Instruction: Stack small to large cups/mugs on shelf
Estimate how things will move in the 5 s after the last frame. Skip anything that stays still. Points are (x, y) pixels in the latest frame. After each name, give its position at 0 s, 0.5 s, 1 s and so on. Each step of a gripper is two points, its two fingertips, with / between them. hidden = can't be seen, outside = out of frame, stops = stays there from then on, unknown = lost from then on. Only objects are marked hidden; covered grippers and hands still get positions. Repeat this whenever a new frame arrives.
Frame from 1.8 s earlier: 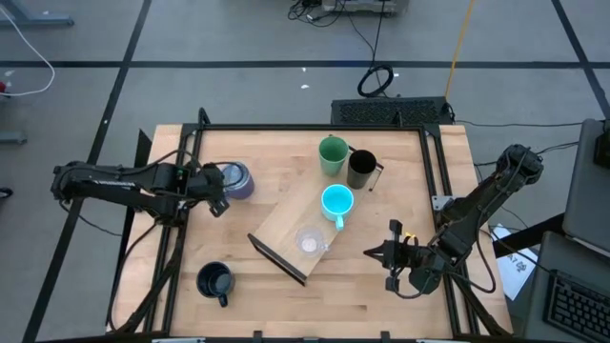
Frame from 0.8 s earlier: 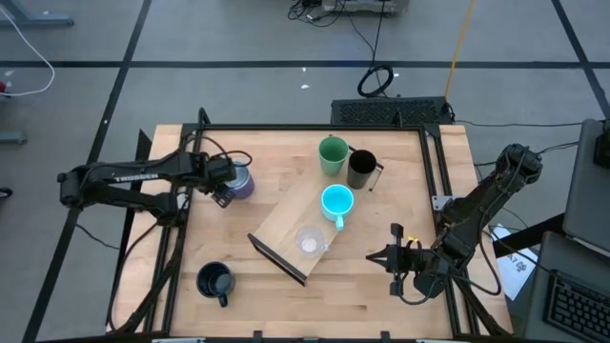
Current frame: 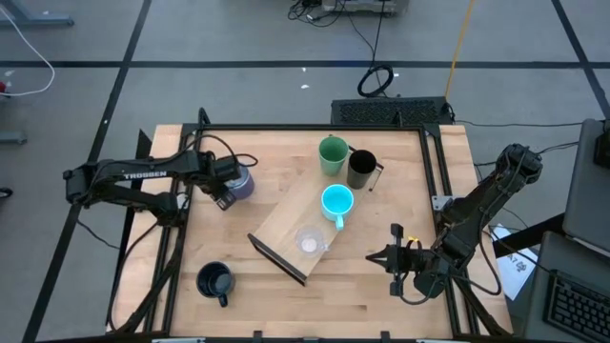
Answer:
purple lidded mug: (236, 181) (242, 175) (248, 170) (258, 166) (272, 172) (282, 177) (290, 181) (298, 186) (301, 187) stops
robot's left gripper: (217, 187)/(221, 192) (219, 184)/(222, 188) (228, 167)/(231, 171) (236, 162)/(238, 167) (252, 161)/(253, 167) (268, 169)/(268, 175) (277, 170)/(277, 176) (282, 170)/(282, 176) stops

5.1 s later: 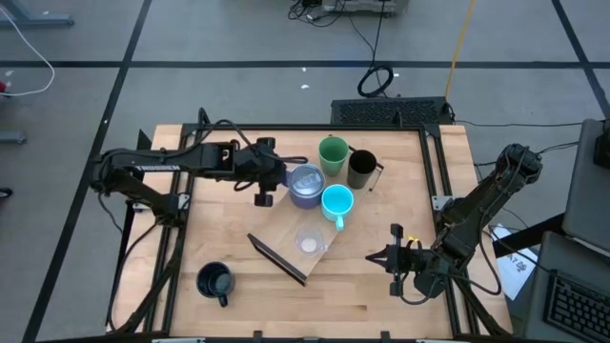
robot's left gripper: (286, 167)/(285, 178) (282, 161)/(283, 173) (271, 178)/(270, 190) (252, 209)/(250, 221) (226, 235)/(223, 247) (212, 268)/(207, 279) (200, 291)/(194, 303) (200, 297)/(193, 306) (207, 291)/(201, 299) (208, 295)/(207, 296) (211, 296)/(211, 297)

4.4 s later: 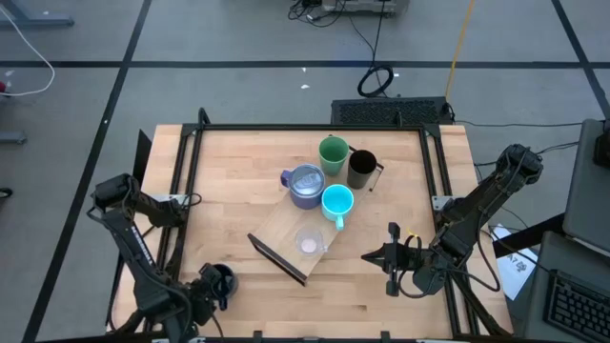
dark navy mug: (219, 283) (221, 285) (224, 286) (226, 288) (228, 277) (231, 264) (231, 260) stops
robot's left gripper: (207, 295)/(206, 296) (211, 295)/(210, 295) (212, 290)/(212, 291) (217, 286)/(217, 286) (220, 278)/(220, 278) (222, 265)/(222, 265) (221, 268)/(220, 270) (221, 272)/(220, 275) (223, 274)/(222, 276) (226, 269)/(223, 276) (220, 273)/(219, 274)

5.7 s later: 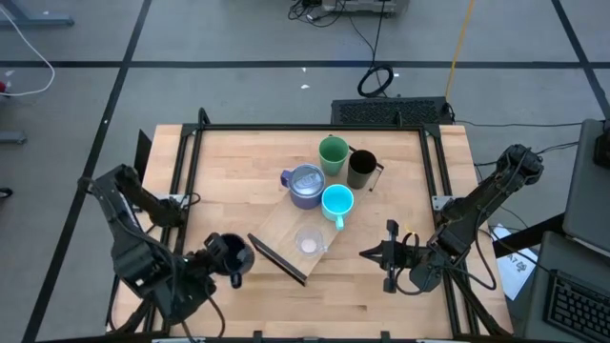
dark navy mug: (234, 256) (245, 234) (261, 222) (270, 222) (274, 221) (274, 219) (277, 220) stops
robot's left gripper: (219, 268)/(219, 268) (229, 244)/(228, 244) (245, 231)/(244, 231) (256, 227)/(255, 228) (262, 225)/(261, 226) (263, 224)/(262, 224) (268, 224)/(265, 226) (270, 224)/(266, 227) stops

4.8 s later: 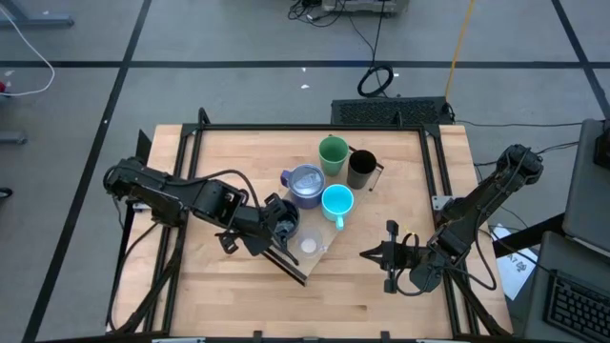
robot's left gripper: (271, 228)/(267, 230) (275, 223)/(265, 232) (265, 226)/(256, 237) (249, 198)/(245, 210) (254, 197)/(254, 197) stops
robot's right gripper: (360, 255)/(360, 255) (360, 255)/(360, 255) (361, 253)/(361, 253) (373, 239)/(373, 239) (389, 224)/(389, 224) (392, 221)/(392, 221) (394, 219)/(394, 219) (394, 227)/(394, 227) (388, 226)/(388, 226) (384, 223)/(384, 223) (382, 217)/(382, 217)

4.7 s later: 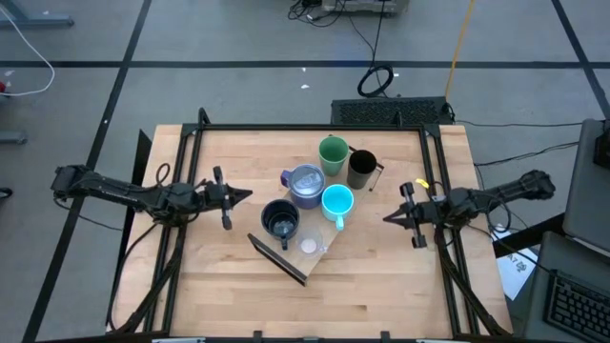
robot's left gripper: (252, 192)/(252, 193) (252, 192)/(253, 193) (252, 192)/(252, 193) (252, 192)/(252, 193) (247, 191)/(247, 192) (245, 198)/(245, 198) (240, 198)/(240, 199) (239, 197)/(239, 197) (242, 201)/(242, 202) (242, 193)/(242, 193) (241, 193)/(241, 193)

